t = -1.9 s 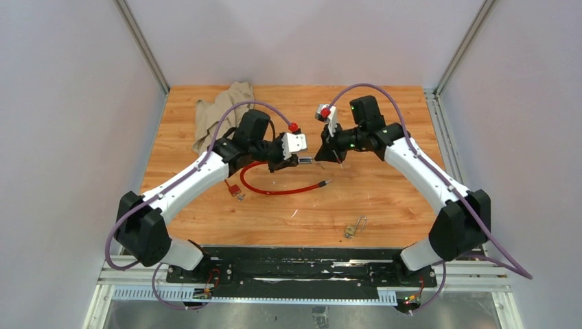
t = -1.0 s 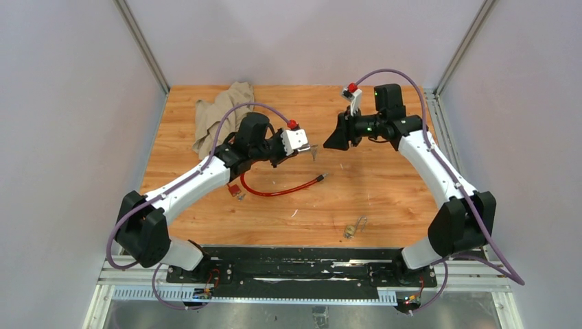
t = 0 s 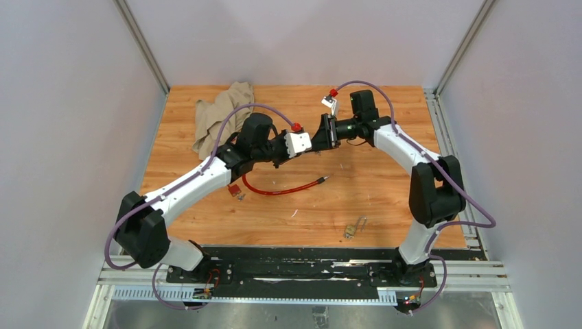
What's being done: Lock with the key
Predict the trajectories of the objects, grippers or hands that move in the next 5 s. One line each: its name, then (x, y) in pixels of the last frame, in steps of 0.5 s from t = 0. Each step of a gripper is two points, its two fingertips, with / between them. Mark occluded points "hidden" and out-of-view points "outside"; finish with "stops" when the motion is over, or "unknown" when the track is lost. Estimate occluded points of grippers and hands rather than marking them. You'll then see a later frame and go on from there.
small silver keys: (316, 150) (315, 152) (320, 144) (325, 148) (325, 150) (325, 152) (325, 153) (326, 155) (325, 157) (323, 160) (318, 163)
left gripper: (298, 154)/(296, 147) (301, 159)/(299, 151) (305, 163)/(303, 144) (315, 154)/(314, 144) (312, 155)/(311, 146) (310, 157)/(309, 148) (309, 157)/(308, 148) (310, 158)/(308, 148) (309, 161)/(307, 151) stops
right gripper: (310, 146)/(312, 151) (307, 150)/(310, 154) (317, 141)/(318, 146) (321, 144)/(321, 151) (320, 141)/(321, 153) (322, 141)/(323, 156) (325, 145)/(325, 159) (324, 150)/(324, 160) (323, 155)/(323, 161) (321, 160)/(321, 166) (319, 164)/(320, 168)

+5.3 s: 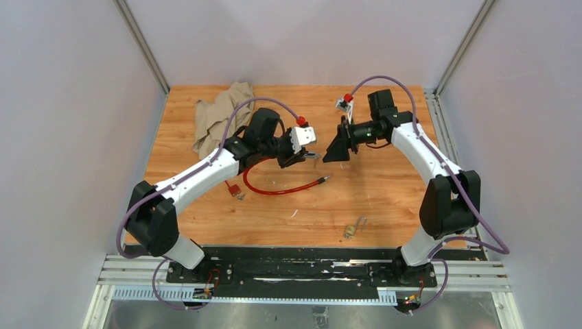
right gripper: (323, 158)/(325, 162) (316, 156)/(318, 159) (310, 159)/(312, 163) (315, 155)/(316, 161) (319, 154)/(319, 160) (318, 152)/(318, 159) (318, 153)/(318, 159) (318, 153)/(318, 160) (321, 146)/(318, 160) (312, 147)/(311, 155) (308, 149)/(309, 153)

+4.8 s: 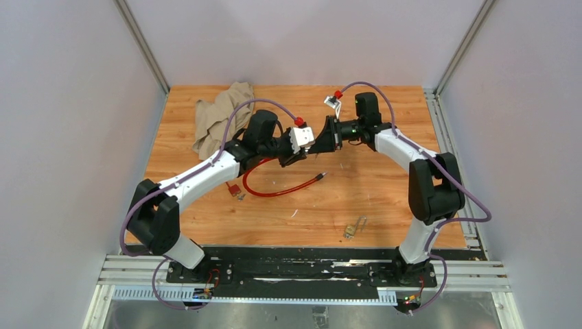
right gripper: (308, 149)/(309, 153) (308, 150)/(309, 154) (309, 150)/(310, 154) (309, 150)/(310, 154) (309, 149)/(310, 153) (311, 147)/(312, 153) (328, 139)/(326, 151) (327, 150)/(326, 161) (324, 154)/(324, 160) (321, 161)/(323, 165) (325, 172)/(330, 175)

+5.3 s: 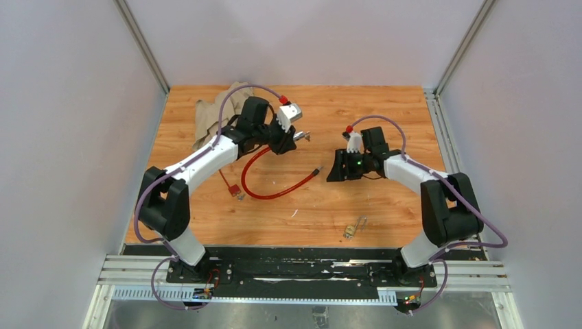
red cable lock: (275, 171) (273, 175) (272, 178) (276, 180) (283, 183) (288, 187) (298, 193) (285, 184) (267, 170) (256, 155) (246, 141)
small silver keys: (307, 136) (294, 135) (282, 134) (281, 134) (282, 134) (285, 137) (290, 139) hidden hidden hidden (179, 88)
left gripper: (296, 147)/(292, 136) (286, 149)/(281, 139) (277, 150)/(270, 142) (275, 150)/(269, 142) (276, 151)/(269, 143) (281, 153)/(273, 145) (285, 155)/(277, 146) (261, 147)/(253, 143) (232, 136)/(223, 137) (214, 119)/(207, 125) (204, 99)/(197, 108)
right gripper: (327, 179)/(335, 181) (312, 175)/(320, 177) (299, 172)/(307, 174) (303, 175)/(311, 178) (310, 176)/(317, 178) (302, 165)/(312, 170) (291, 156)/(307, 163) (305, 160)/(318, 164) (320, 165)/(330, 168) stops

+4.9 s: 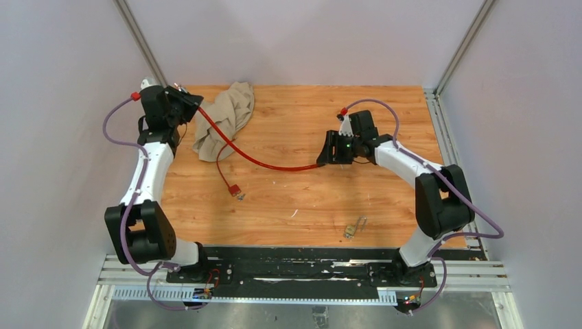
red cable lock: (246, 141) (251, 147) (264, 161) (273, 164) (282, 168) stops
small silver keys: (177, 87) (192, 99) (212, 115) (227, 118) (242, 120) (244, 122) (245, 124) (244, 128) (244, 128) (244, 128) (253, 123)
left gripper: (203, 98)/(196, 107) (213, 109)/(206, 119) (229, 127)/(221, 136) (241, 134)/(233, 142) (253, 142)/(244, 147) (254, 144)/(245, 150) (254, 147)/(245, 151) (253, 150)/(244, 154) (253, 151)/(244, 154) (253, 151)/(244, 154) (259, 144)/(250, 148)
right gripper: (317, 162)/(326, 164) (312, 166)/(324, 170) (310, 165)/(324, 170) (318, 161)/(329, 163) (325, 156)/(334, 156) (325, 152)/(334, 151) (326, 147)/(334, 146) (327, 146)/(335, 145) (328, 143)/(335, 142) (329, 143)/(336, 142) (324, 142)/(331, 145)

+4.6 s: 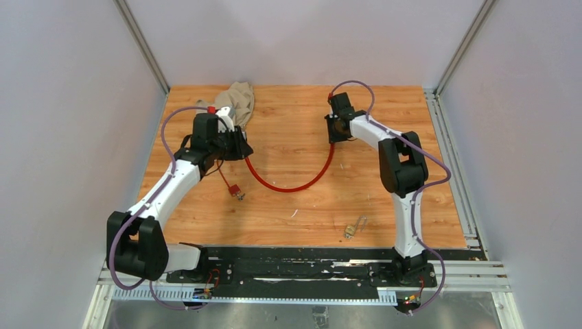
red cable lock: (286, 166) (286, 168) (286, 169) (285, 170) (291, 174) (282, 159) (260, 128) (257, 127) (270, 129) (273, 133) (274, 134)
small silver keys: (244, 128) (255, 122) (271, 123) (288, 124) (274, 118) (248, 92) (217, 53) (211, 61) (223, 79) (226, 82) (227, 82)
left gripper: (253, 151)/(244, 154) (260, 142)/(251, 146) (271, 142)/(262, 142) (282, 143)/(274, 138) (269, 143)/(260, 141) (253, 120)/(244, 123) (236, 79)/(228, 89) (233, 80)/(224, 90) (246, 94)/(237, 104) (250, 96)/(241, 106) (250, 96)/(241, 106)
right gripper: (329, 144)/(336, 143) (323, 142)/(330, 145) (309, 143)/(320, 147) (295, 144)/(310, 148) (311, 152)/(323, 155) (319, 155)/(329, 158) (314, 156)/(326, 160) (306, 156)/(319, 165) (298, 152)/(308, 164) (300, 146)/(310, 157) (305, 142)/(316, 153)

